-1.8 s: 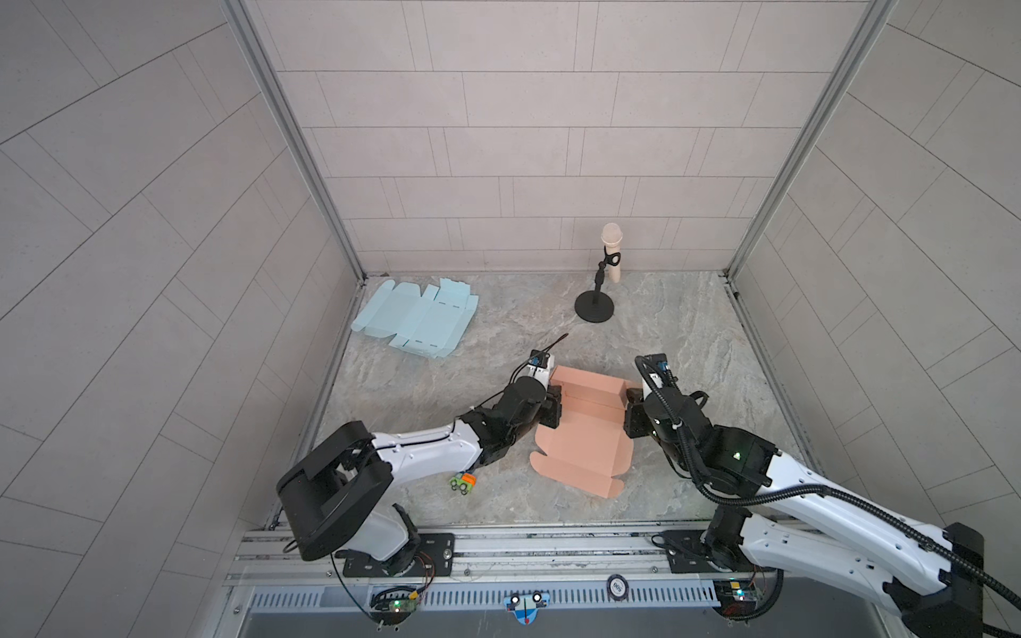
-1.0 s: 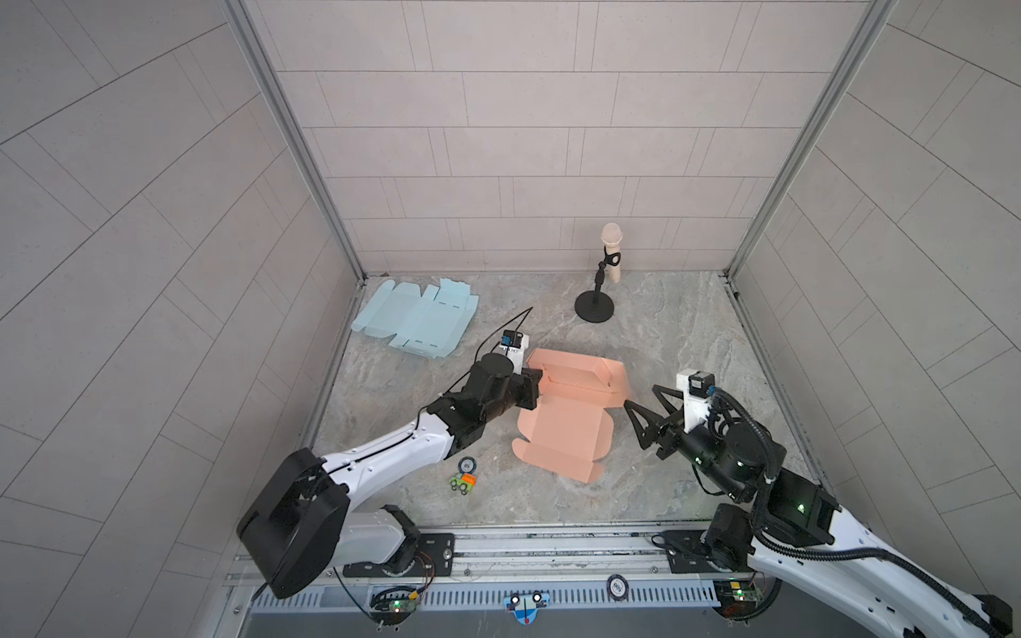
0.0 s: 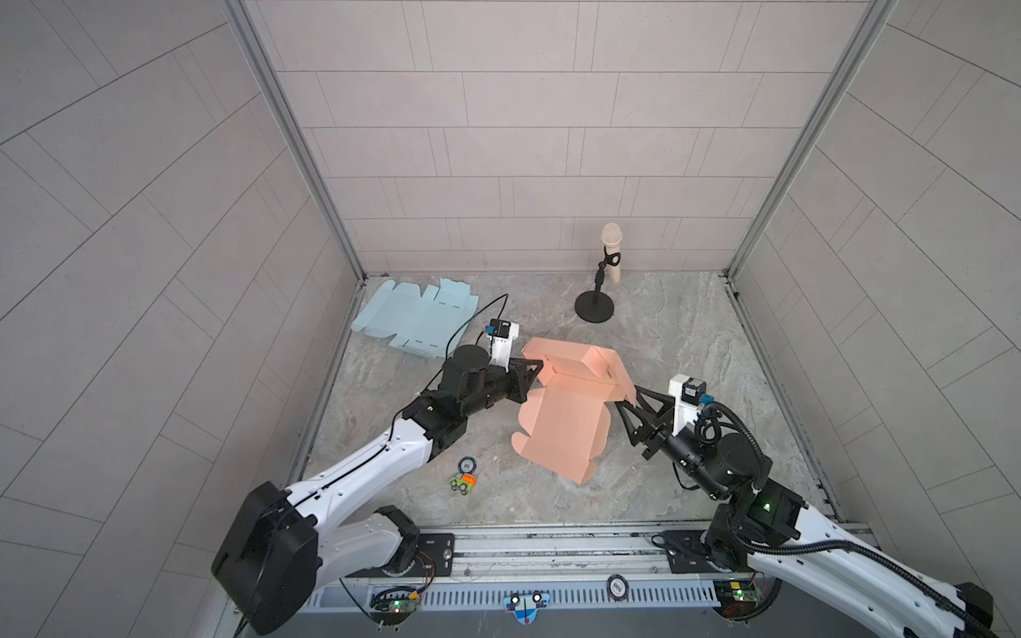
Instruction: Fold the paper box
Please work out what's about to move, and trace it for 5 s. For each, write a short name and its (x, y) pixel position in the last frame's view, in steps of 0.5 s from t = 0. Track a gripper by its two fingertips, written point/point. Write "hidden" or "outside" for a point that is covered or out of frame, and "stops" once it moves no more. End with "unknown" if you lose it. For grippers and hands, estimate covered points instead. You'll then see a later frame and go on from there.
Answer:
salmon paper box: (570, 405) (568, 410) (563, 410) (561, 424) (562, 429) (558, 427) (558, 427) (565, 427) stops
left gripper: (544, 364)/(539, 368) (546, 367)/(541, 372) (541, 370)/(536, 375) (542, 381)/(537, 386) (546, 388)/(541, 392) (539, 389)/(534, 394) (536, 394)/(531, 399) (538, 398)/(533, 403) stops
right gripper: (614, 402)/(635, 386) (603, 391)/(632, 384) (624, 399)/(641, 388) (611, 406)/(630, 392) (598, 410)/(613, 397) (584, 400)/(598, 392) (581, 407)/(592, 397) (585, 402)/(597, 391) (589, 397)/(601, 385) stops

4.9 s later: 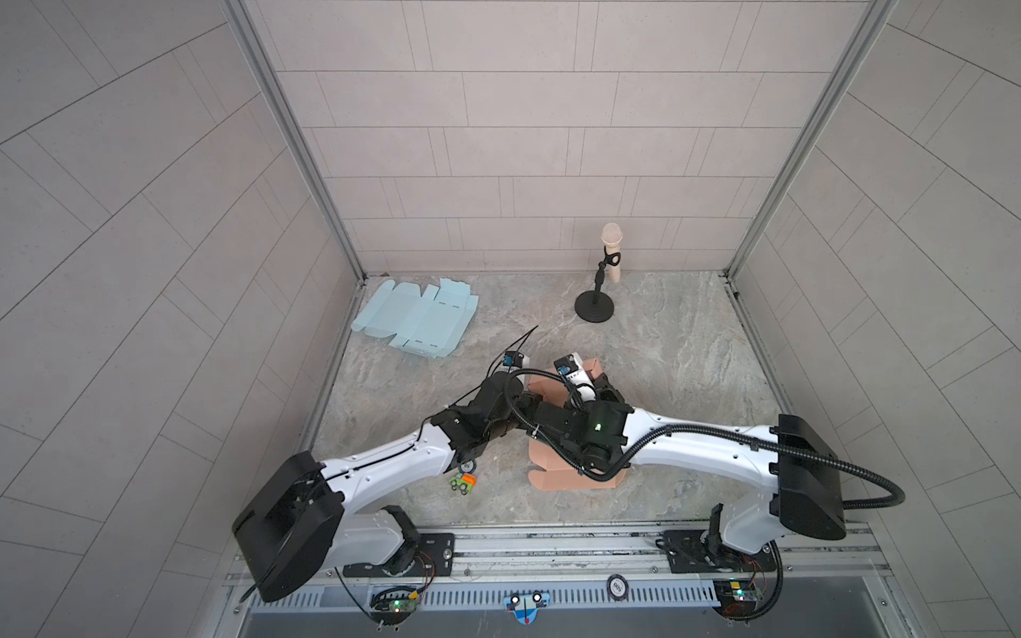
salmon paper box: (573, 427) (573, 430) (573, 434) (576, 453) (574, 457) (573, 458) (570, 453) stops
left gripper: (541, 404)/(536, 408) (547, 402)/(542, 408) (547, 402)/(542, 408) (562, 417)/(557, 423) (565, 422)/(560, 428) (566, 424)/(562, 431) (568, 423)/(563, 429) stops
right gripper: (590, 396)/(603, 381) (595, 397)/(607, 384) (602, 403)/(615, 392) (600, 407)/(593, 383) (591, 424)/(583, 405) (585, 438)/(576, 424) (587, 440)/(577, 426) (587, 442)/(577, 429) (589, 441)/(580, 428) stops

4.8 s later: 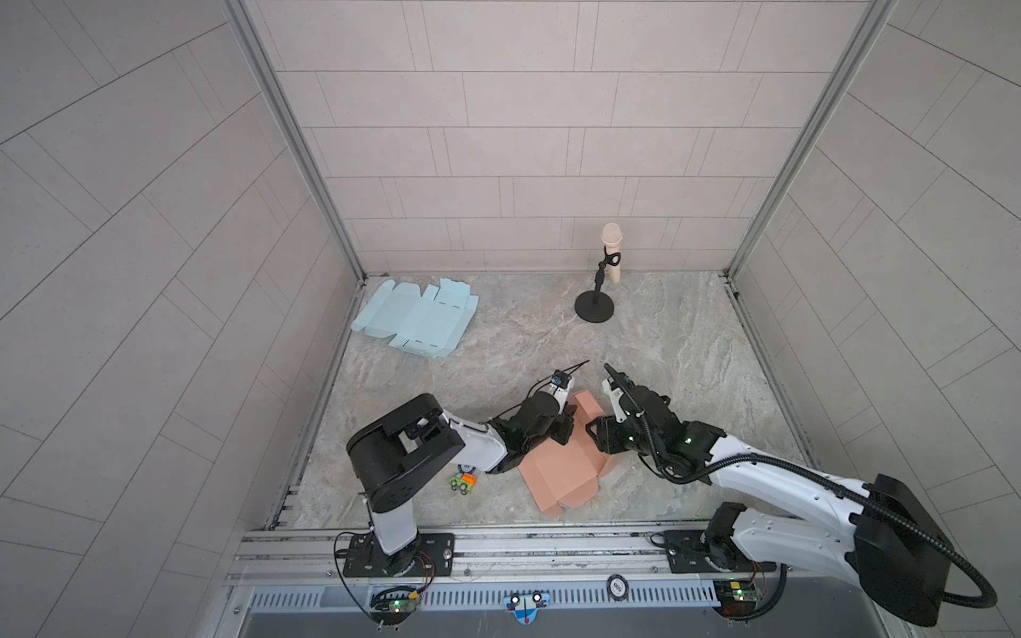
salmon paper box: (568, 450) (568, 450) (568, 448) (573, 447) (582, 441) (585, 438) (587, 432) (588, 428) (592, 426) (574, 415) (566, 408)
left gripper: (574, 418)/(570, 424) (573, 418)/(568, 424) (573, 413)/(568, 420) (562, 414)/(558, 422) (545, 424)/(541, 430) (542, 434)/(539, 439) (554, 437)/(549, 442) (557, 432)/(553, 438) (555, 427)/(550, 432) (541, 411)/(538, 416) (539, 394)/(534, 399)
right gripper: (594, 439)/(585, 426) (598, 440)/(590, 426) (602, 439)/(594, 426) (606, 435)/(599, 422) (613, 429)/(606, 416) (621, 429)/(614, 416) (624, 429)/(617, 418) (623, 430)/(616, 419) (621, 434)/(613, 421) (627, 432)/(617, 418) (616, 397)/(646, 386)

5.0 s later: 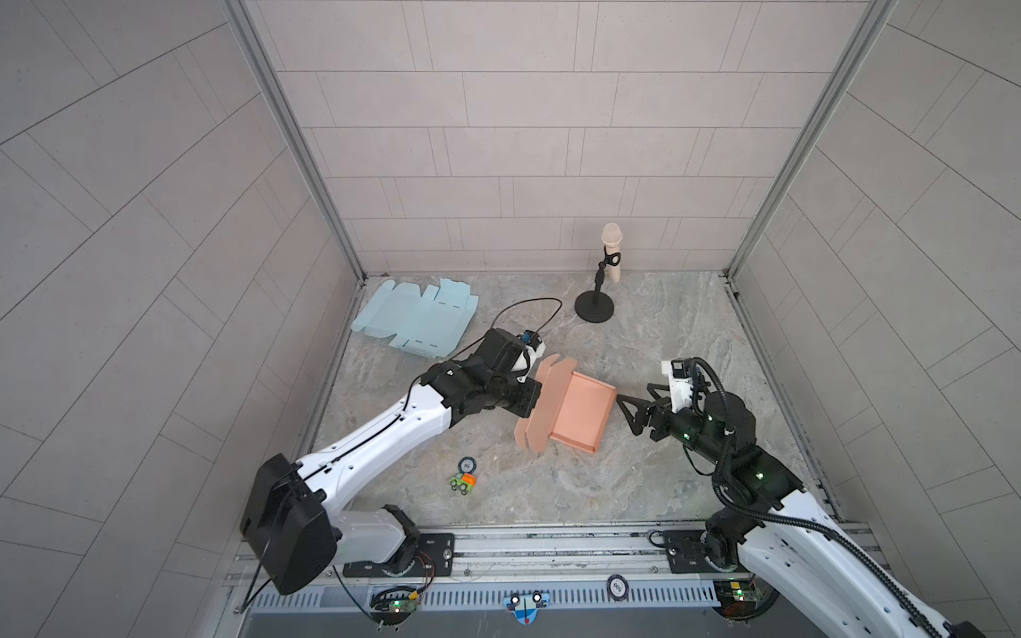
salmon paper box: (566, 408) (559, 419) (553, 427) (551, 429) (548, 433) (558, 429) (569, 425) (572, 424) (572, 424) (568, 418) (560, 400)
left gripper: (539, 394)/(534, 399) (537, 401)/(532, 406) (534, 407)/(530, 412) (534, 406)/(529, 411) (532, 403)/(527, 408) (534, 403)/(529, 408) (536, 402)/(531, 408) (535, 409)/(531, 414) (531, 414)/(528, 419) (529, 408)/(526, 414) (528, 392)/(525, 399)
right gripper: (616, 397)/(646, 386) (587, 393)/(609, 372) (563, 390)/(578, 364) (562, 392)/(571, 378) (564, 391)/(572, 384) (578, 391)/(585, 384) (591, 391)/(599, 383) (594, 390)/(602, 383) (595, 389)/(603, 382) (592, 385)/(600, 382) (584, 377)/(591, 381)

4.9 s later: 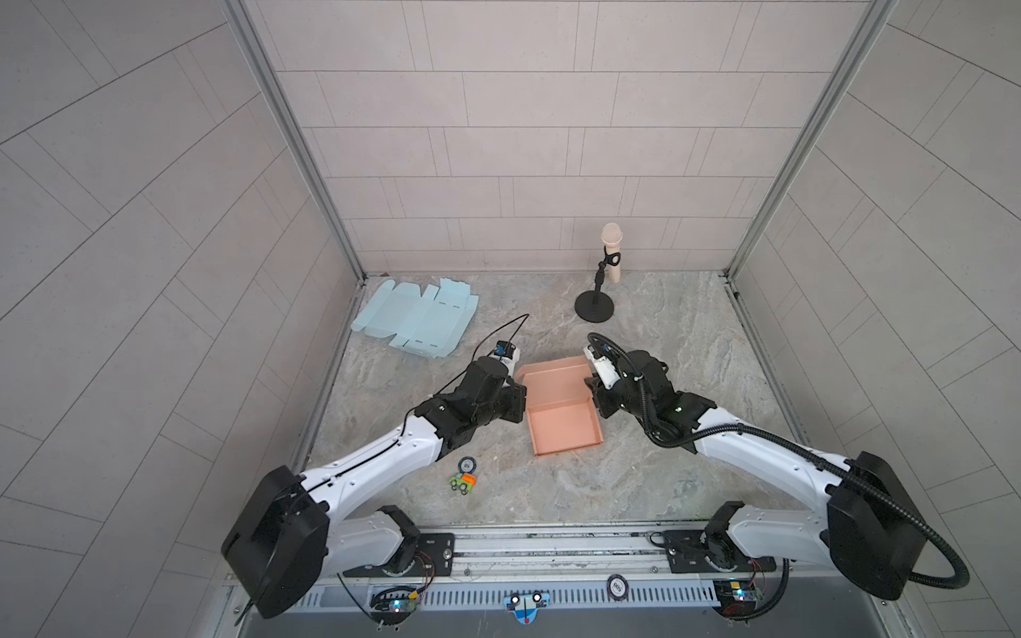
salmon paper box: (560, 405) (558, 386) (565, 387) (572, 394) (574, 398) (578, 403) (587, 404) (598, 400) (605, 401) stops
left gripper: (526, 396)/(523, 402) (531, 383)/(528, 389) (541, 388)/(538, 396) (550, 396)/(546, 408) (552, 403)/(549, 414) (555, 409)/(551, 421) (564, 410)/(560, 420) (578, 405)/(573, 413) (586, 404)/(581, 412) stops
right gripper: (584, 380)/(592, 383) (584, 368)/(589, 376) (590, 374)/(594, 385) (597, 385)/(599, 398) (599, 389)/(601, 403) (603, 393)/(605, 409) (611, 396)/(612, 413) (620, 394)/(619, 412) (625, 394)/(628, 415) (642, 377)/(645, 409) (624, 345)/(625, 377)

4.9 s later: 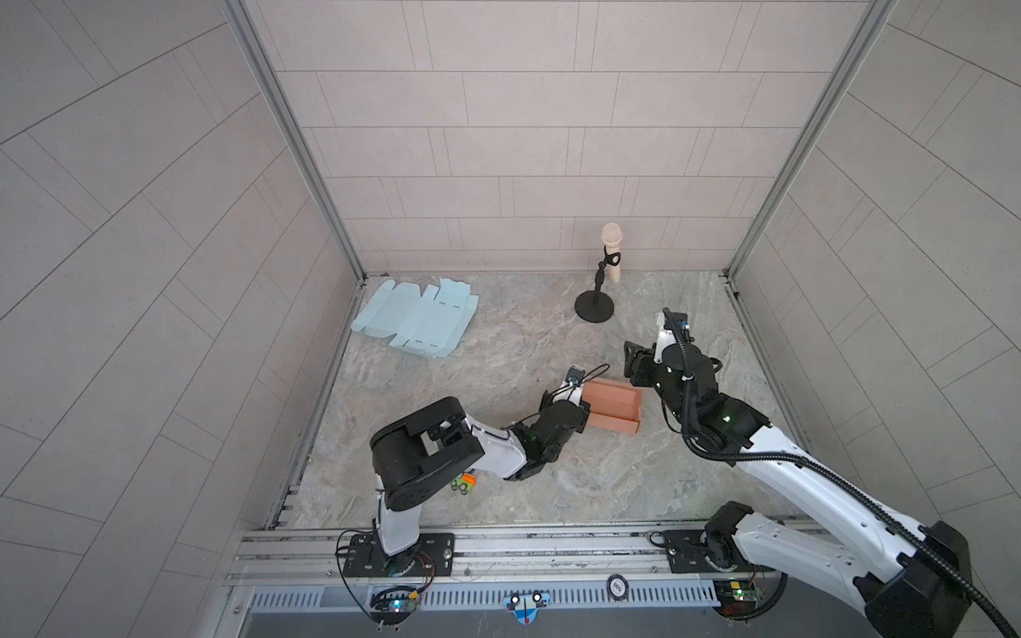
salmon paper box: (609, 405) (609, 410) (603, 410) (604, 411) (604, 412) (604, 415) (603, 420) (603, 421) (601, 419) (589, 412) (588, 412)
left gripper: (590, 407)/(585, 415) (584, 416)/(579, 424) (566, 412)/(579, 421) (573, 403)/(578, 412) (580, 394)/(578, 404) (583, 393)/(577, 402) (581, 403)/(575, 411) (582, 407)/(576, 415) (580, 411)/(573, 419) (568, 400)/(562, 410) (568, 408)/(563, 419)
right gripper: (625, 343)/(627, 375) (613, 360)/(616, 388) (614, 380)/(616, 402) (615, 387)/(616, 409) (615, 394)/(617, 415) (618, 398)/(620, 419) (624, 397)/(626, 418) (623, 408)/(626, 426) (612, 408)/(618, 424) stops

